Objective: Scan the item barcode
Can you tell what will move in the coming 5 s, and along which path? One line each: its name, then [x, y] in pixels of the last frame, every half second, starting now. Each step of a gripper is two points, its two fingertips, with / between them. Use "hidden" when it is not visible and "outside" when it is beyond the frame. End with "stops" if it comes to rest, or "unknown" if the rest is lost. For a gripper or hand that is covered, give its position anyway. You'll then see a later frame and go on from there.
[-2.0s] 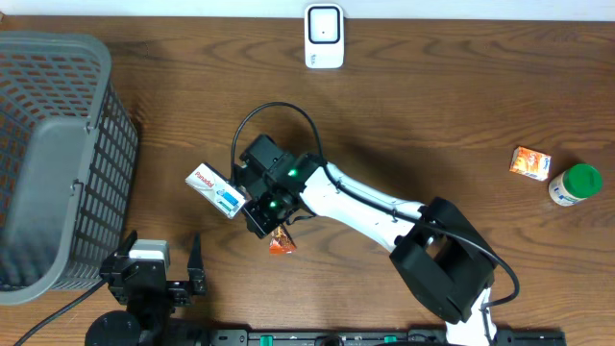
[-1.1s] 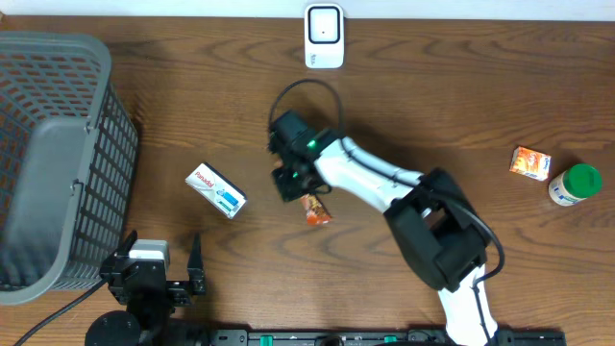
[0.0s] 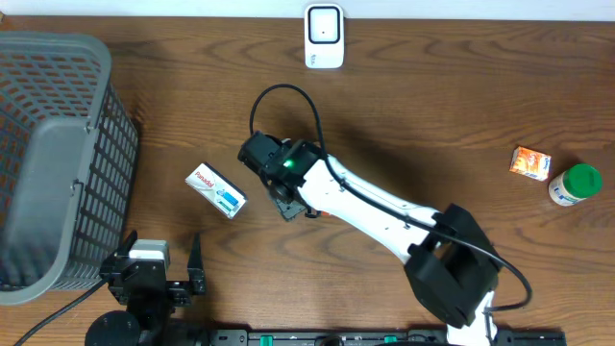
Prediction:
orange-red wrapped snack bar: [324, 179] [324, 179] [324, 179] [325, 177] hidden [290, 186] [322, 186] [336, 183] [337, 183] [333, 185] [331, 186]
robot's right gripper: [294, 202]/[322, 185] [306, 210]/[332, 195] [313, 214]/[335, 202] [327, 208]/[327, 208] [296, 225]/[296, 225] [298, 214]/[298, 214] [338, 215]/[338, 215] [341, 210]/[376, 207] [334, 189]/[364, 178] [328, 189]/[341, 183] [330, 199]/[344, 196]

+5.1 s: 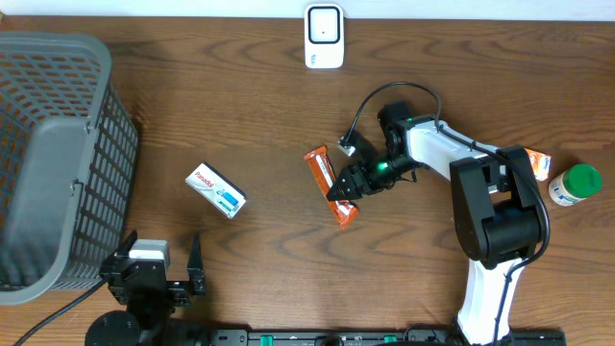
orange-red wrapped snack bar: [331, 186] [331, 186] [331, 186] [331, 187] [335, 197] [343, 211] [344, 215] stops
robot's left gripper: [138, 234]/[194, 237] [138, 234]/[194, 237] [138, 234]/[194, 237] [138, 234]/[194, 237] [138, 234]/[194, 237] [139, 235]/[195, 238] [146, 258]/[199, 262] stops
robot's right gripper: [330, 199]/[344, 196] [332, 200]/[344, 197] [333, 199]/[344, 197] [339, 199]/[339, 199] [343, 208]/[343, 208] [356, 204]/[356, 204] [347, 211]/[368, 193] [356, 233]/[382, 212] [349, 225]/[373, 204] [338, 228]/[355, 213] [351, 234]/[356, 229]

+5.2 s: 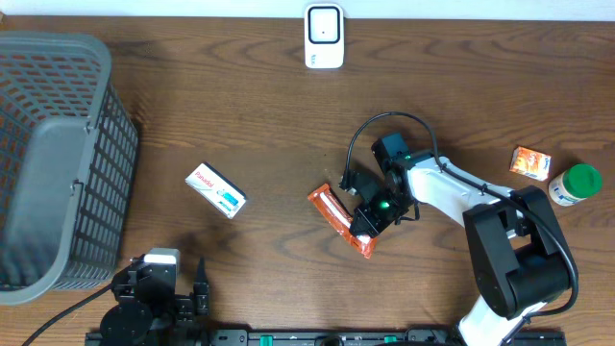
orange-red wrapped snack bar: [342, 220] [336, 227] [319, 261] [314, 273] [313, 274] [313, 274] [312, 274] [310, 274] [311, 263] [313, 237] [317, 212]
robot's right gripper: [354, 231]/[354, 231] [345, 236]/[345, 236] [340, 230]/[340, 230] [333, 251]/[356, 222] [309, 267]/[339, 245] [303, 286]/[342, 262] [303, 308]/[338, 283] [320, 299]/[336, 288] [327, 290]/[328, 290] [308, 271]/[309, 271] [317, 232]/[317, 232]

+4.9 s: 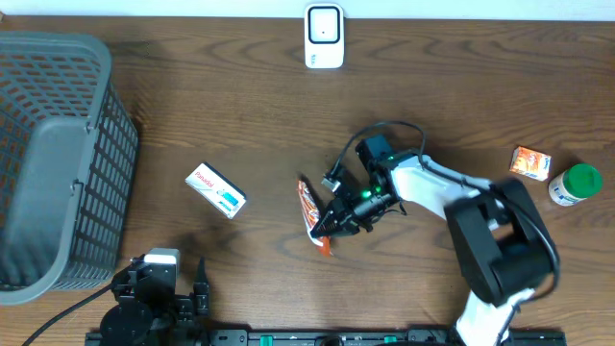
orange-red wrapped snack bar: [314, 217] [312, 203] [297, 203] [297, 203] [297, 202] [297, 201] [324, 211] [341, 217] stops
robot's right gripper: [314, 236]/[314, 236] [325, 214]/[327, 217] [346, 210]/[351, 215] [310, 180]/[334, 196] [299, 169]/[318, 181] [303, 177]/[303, 177] [347, 183]/[347, 183] [379, 186]/[385, 186] [338, 238]/[384, 222] [343, 262]/[382, 241] [333, 262]/[371, 236]

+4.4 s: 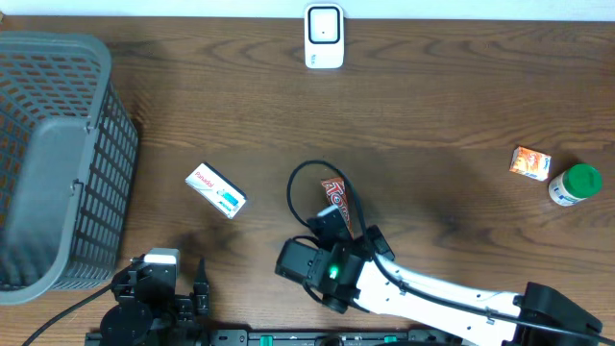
orange-red wrapped snack bar: [341, 217] [341, 217] [341, 217] [342, 216] [344, 214] [312, 227] [310, 209] [296, 212] [288, 217] [294, 212] [301, 207]
robot's right gripper: [338, 260]/[378, 239] [337, 262]/[376, 238] [338, 258]/[364, 231] [341, 248]/[357, 227] [354, 241]/[354, 241] [307, 258]/[307, 258] [312, 227]/[312, 227] [297, 224]/[297, 224] [291, 227]/[291, 227] [289, 220]/[289, 220] [304, 230]/[304, 230]

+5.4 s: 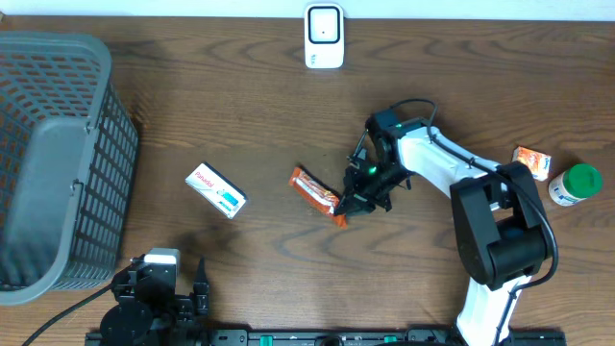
orange-red wrapped snack bar: [319, 197] [329, 191] [329, 191] [329, 191] [329, 191] [326, 197] [326, 198] [330, 207] [330, 208] [331, 211] [334, 220]
robot's right gripper: [338, 214]/[338, 214] [338, 209]/[357, 217] [339, 200]/[378, 205] [335, 195]/[363, 181] [329, 202]/[351, 186] [325, 203]/[334, 197] [332, 202]/[333, 202] [335, 211]/[335, 211] [339, 204]/[339, 204] [330, 223]/[330, 223] [334, 224]/[334, 224]

